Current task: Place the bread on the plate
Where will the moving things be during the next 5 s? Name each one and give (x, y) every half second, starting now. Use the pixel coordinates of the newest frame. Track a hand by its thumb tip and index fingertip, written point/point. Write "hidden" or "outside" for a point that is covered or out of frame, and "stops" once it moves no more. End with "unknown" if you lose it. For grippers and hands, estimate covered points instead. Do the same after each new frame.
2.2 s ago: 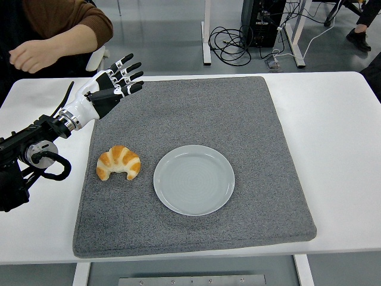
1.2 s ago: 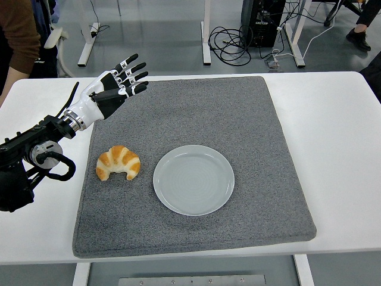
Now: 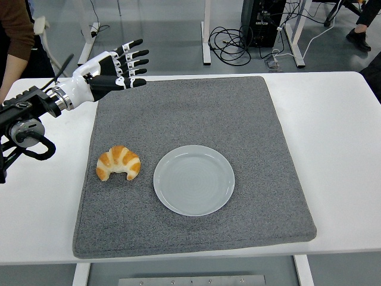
croissant bread: (118, 162) (118, 162) (118, 162) (118, 162) (118, 162) (119, 162) (119, 162) (118, 160) (115, 158) (94, 132) (120, 108)
white and black robot hand: (146, 82)/(143, 41) (129, 117)/(140, 65) (109, 150)/(134, 94) (110, 177)/(137, 124) (116, 176)/(139, 126) (118, 176)/(140, 127) (120, 176)/(140, 129) (121, 170)/(135, 151) (119, 168)/(133, 149) (98, 142)/(112, 123) (123, 119)/(140, 100)

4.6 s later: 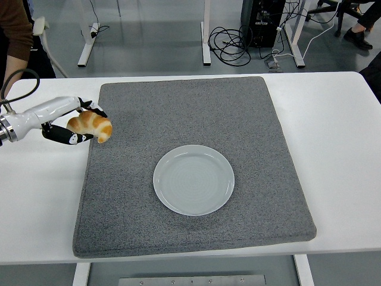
croissant bread: (89, 126) (128, 103) (166, 105) (193, 141) (195, 168) (192, 175) (193, 174) (193, 171) stops
white and black robot hand: (93, 136)/(107, 117) (130, 115)/(147, 96) (168, 116)/(187, 99) (193, 150)/(213, 136) (196, 176)/(215, 163) (194, 183)/(213, 170) (194, 182)/(213, 168) (194, 180)/(215, 158) (190, 183)/(216, 148) (189, 176)/(215, 135) (194, 144)/(211, 96)

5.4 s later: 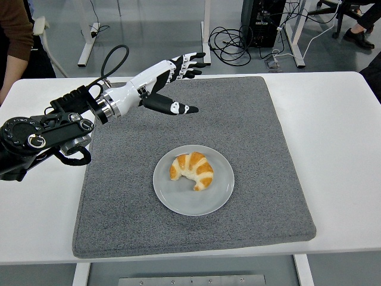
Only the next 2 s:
white and black robot hand: (198, 110)/(205, 54) (167, 67)/(162, 23) (144, 61)/(138, 28) (128, 75)/(122, 46) (108, 82)/(104, 49)

